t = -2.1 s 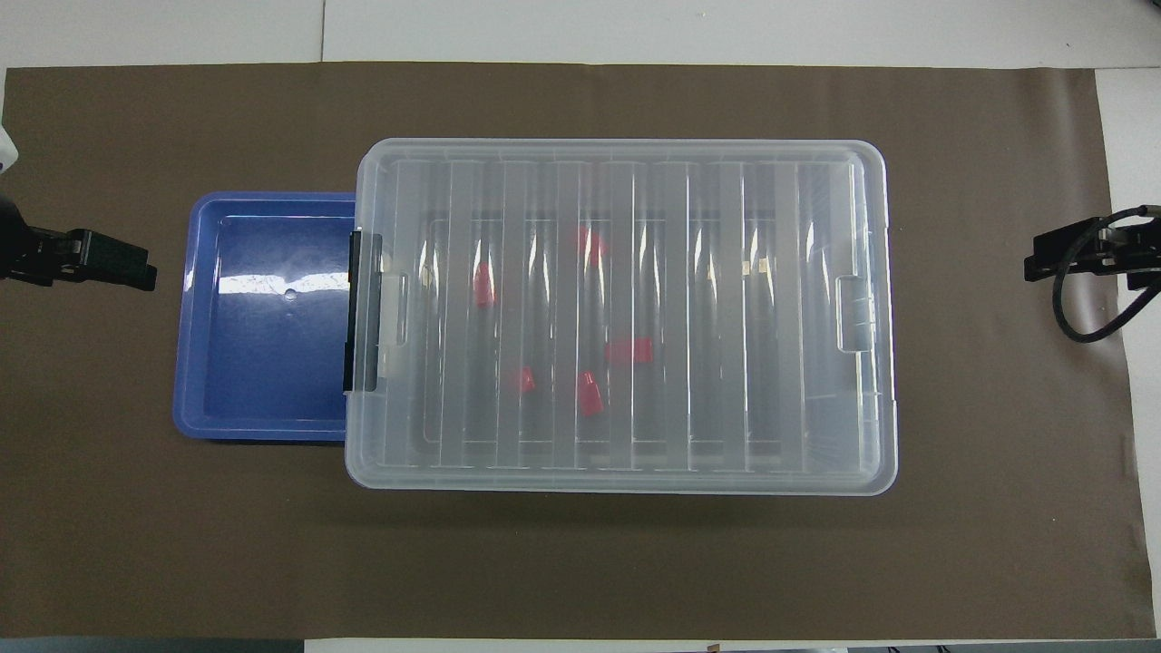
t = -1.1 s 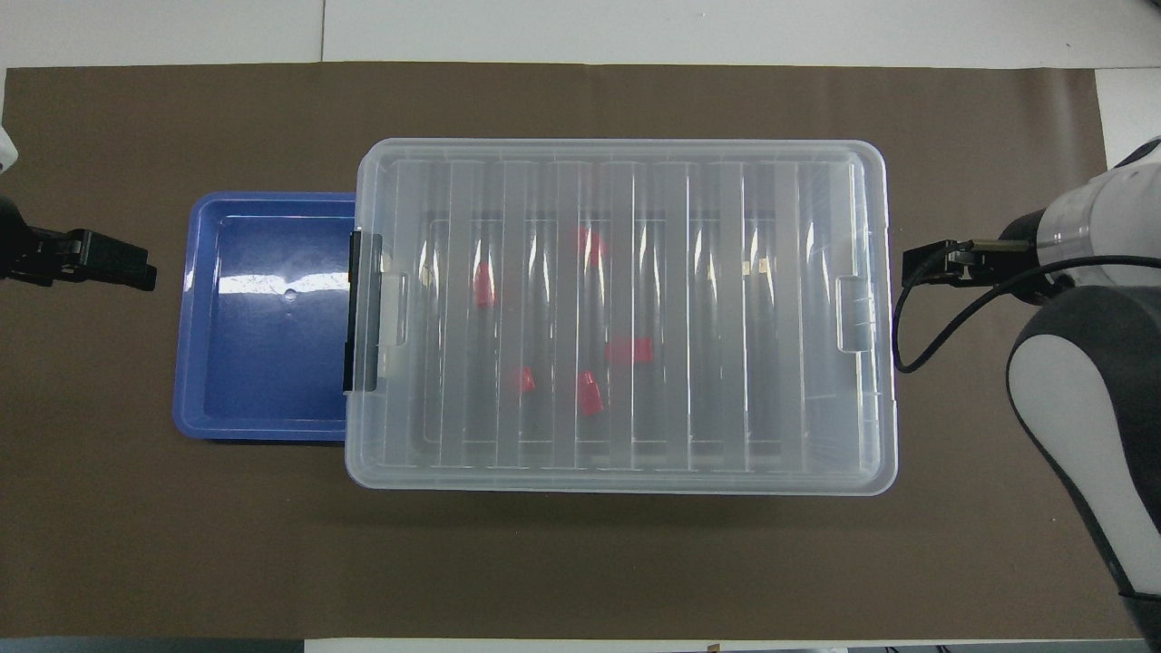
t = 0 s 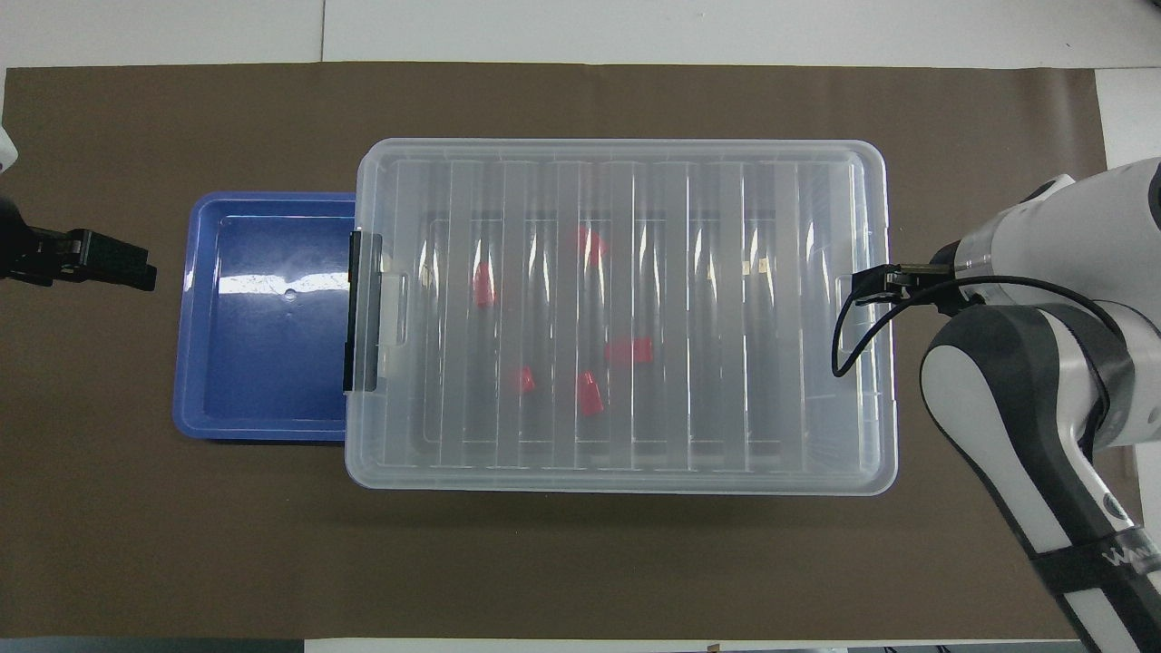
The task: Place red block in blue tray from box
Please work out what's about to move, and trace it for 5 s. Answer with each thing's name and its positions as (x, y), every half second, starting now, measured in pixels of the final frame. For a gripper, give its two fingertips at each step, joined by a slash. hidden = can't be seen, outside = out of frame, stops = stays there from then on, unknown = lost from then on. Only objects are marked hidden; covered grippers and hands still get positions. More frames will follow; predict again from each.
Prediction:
clear plastic box lid: (622, 314) (649, 314) (703, 314) (752, 315) (793, 316) (820, 316) (830, 316) stops
robot's left gripper: (139, 275)/(42, 272) (139, 275)/(42, 272) (139, 275)/(42, 272) (139, 275)/(42, 272) (139, 275)/(42, 272) (156, 266)/(59, 261) (317, 259)/(224, 253) (465, 262)/(383, 267) (506, 260)/(438, 265) (517, 280)/(456, 281) (512, 290)/(466, 294)
robot's right gripper: (939, 301)/(864, 295) (971, 302)/(896, 294) (1018, 299)/(943, 296) (1075, 301)/(1000, 302) (1115, 305)/(1040, 311) (1141, 309)/(1066, 316) (1150, 311)/(1075, 319) (1155, 298)/(1079, 309) (1140, 274)/(1054, 280) (1116, 292)/(1021, 291) (1099, 299)/(1006, 297)

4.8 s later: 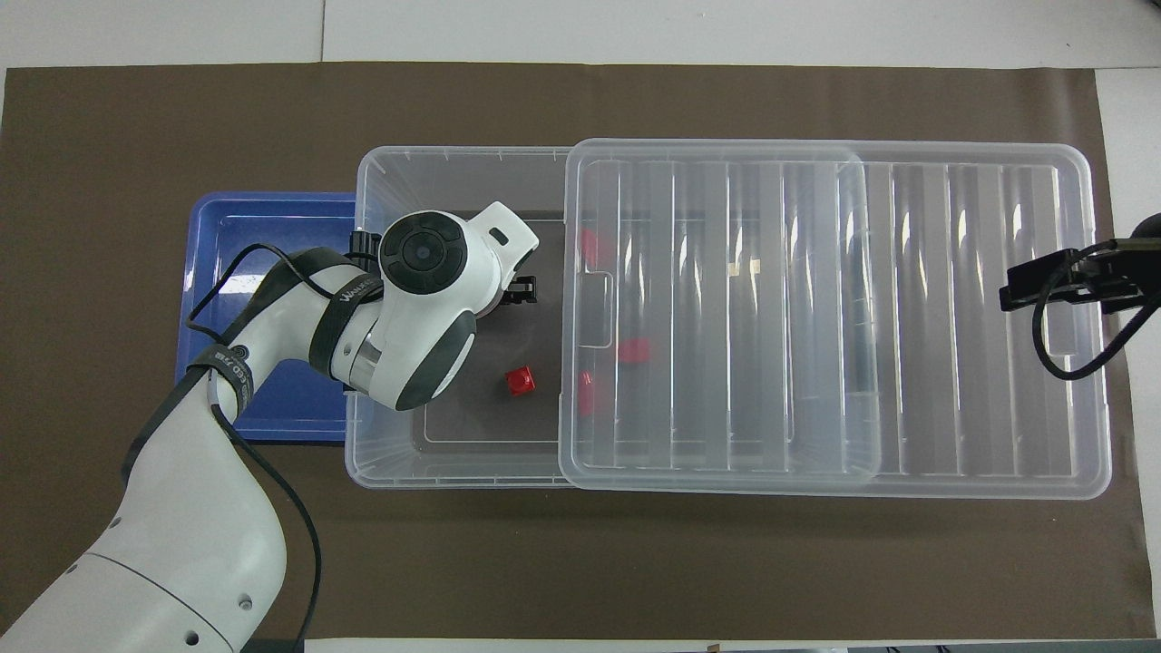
clear plastic box lid: (831, 316) (831, 316) (831, 316) (831, 316) (831, 316) (831, 316) (823, 314) (765, 313) (694, 312) (655, 312) (638, 313)
red block: hidden hidden hidden hidden (263, 249) (266, 264) (269, 285) (271, 296) stops
robot's left gripper: (515, 289)/(460, 291) (501, 288)/(478, 292) (495, 269)/(470, 274) (443, 282)/(414, 288) (315, 270)/(284, 273) (273, 283)/(247, 283) (280, 298)/(256, 298) (290, 303)/(252, 302) (272, 277)/(200, 274) (212, 267)/(123, 263) (170, 293)/(70, 288)
robot's right gripper: (1103, 299)/(1009, 297) (1100, 298)/(1007, 296) (1099, 296)/(1006, 294) (1108, 291)/(1050, 294) (1159, 307)/(1159, 307) (1126, 312)/(1125, 312) (1102, 313)/(1101, 313) (1039, 304)/(1039, 304) (959, 300)/(958, 300) (925, 301)/(924, 301) (905, 303)/(904, 303)

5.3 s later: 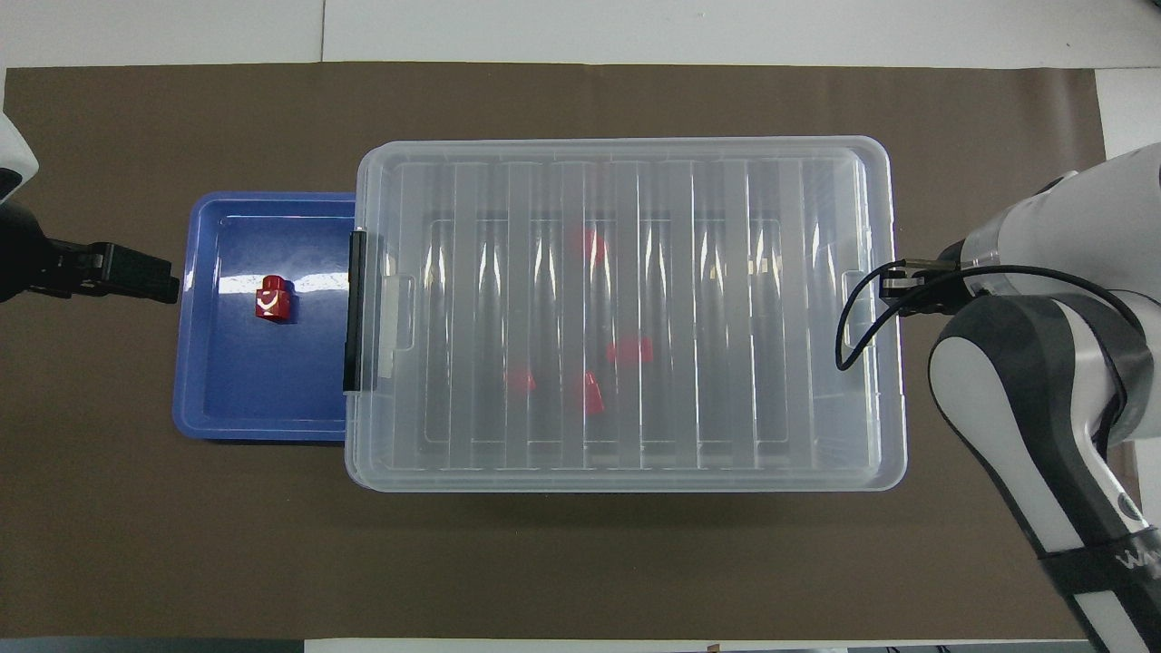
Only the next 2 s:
robot's right gripper: (901, 304)/(901, 304) (902, 305)/(901, 305) (1025, 298)/(984, 292) (1116, 310)/(1019, 297) (1136, 305)/(1042, 295)

